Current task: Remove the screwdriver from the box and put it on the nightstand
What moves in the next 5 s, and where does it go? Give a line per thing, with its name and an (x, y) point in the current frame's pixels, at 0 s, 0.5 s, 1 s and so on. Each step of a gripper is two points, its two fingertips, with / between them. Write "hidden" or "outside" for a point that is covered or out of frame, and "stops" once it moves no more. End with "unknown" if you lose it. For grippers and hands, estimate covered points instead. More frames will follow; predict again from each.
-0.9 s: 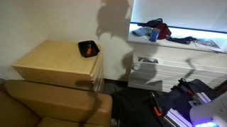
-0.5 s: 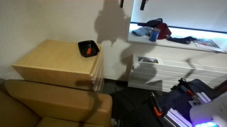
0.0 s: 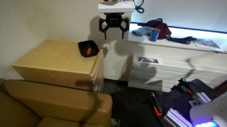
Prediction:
gripper: (121, 38)/(106, 38) (115, 43)/(101, 43) (104, 43)/(92, 39) (99, 44)/(88, 40) (98, 48)/(87, 43) (96, 49)/(87, 43) (96, 50)/(86, 44) (96, 50)/(88, 45) (94, 51)/(86, 46) (94, 53)/(86, 48) (93, 54)/(88, 51)

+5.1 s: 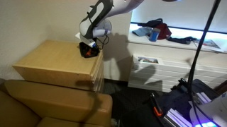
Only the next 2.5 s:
orange-handled screwdriver: (89, 53) (87, 51) (82, 47) (73, 43) (69, 55) (72, 62)
gripper: (92, 53)/(88, 51) (91, 51)/(88, 50) (86, 46)/(83, 45) (76, 44)/(73, 41) (72, 56)/(68, 54) (74, 63)/(70, 62)

